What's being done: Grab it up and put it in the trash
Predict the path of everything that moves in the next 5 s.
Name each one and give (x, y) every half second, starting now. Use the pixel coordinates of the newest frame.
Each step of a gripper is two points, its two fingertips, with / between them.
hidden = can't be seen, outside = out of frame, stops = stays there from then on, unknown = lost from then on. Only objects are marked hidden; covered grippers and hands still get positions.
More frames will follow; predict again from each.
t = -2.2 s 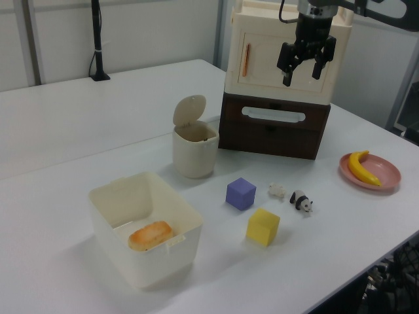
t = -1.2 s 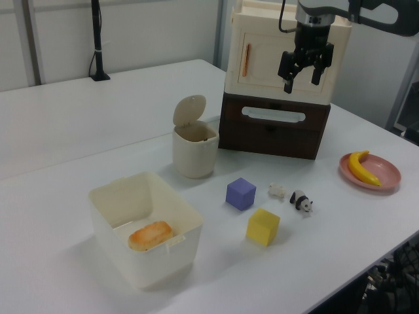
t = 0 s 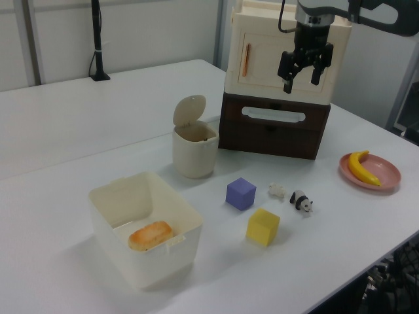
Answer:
gripper: (314, 84)/(288, 92) (313, 84)/(288, 92) (312, 85)/(287, 93) (312, 86)/(287, 94) (307, 113)/(284, 124) (301, 140)/(279, 152) (303, 153)/(282, 168) (307, 149)/(285, 164) (308, 159)/(288, 175) (287, 167)/(270, 183) (283, 166)/(269, 184)

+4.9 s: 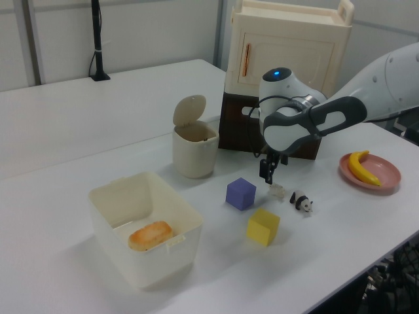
crumpled white paper ball: (277, 190) (277, 190) (277, 190) (278, 183) (272, 154) (257, 121) (237, 115) (219, 115) (205, 120) hidden hidden
gripper: (284, 163)/(270, 181) (281, 177)/(268, 195) (287, 187)/(279, 198) (286, 191)/(285, 192) (280, 153)/(280, 153) (268, 127)/(268, 128) (241, 118)/(241, 118) (226, 121)/(225, 121) (206, 131)/(206, 131) (208, 123)/(199, 135) (219, 114)/(206, 130)

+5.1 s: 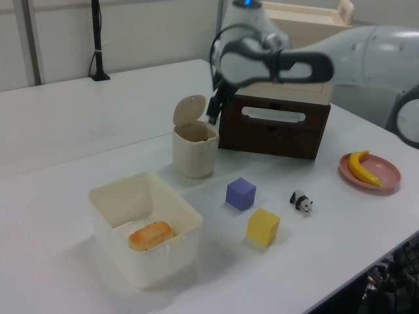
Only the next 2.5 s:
gripper: (227, 106)/(214, 122) (288, 96)/(267, 109) (309, 90)/(281, 100) (317, 92)/(288, 100) (311, 94)/(283, 102) (299, 93)/(272, 102)

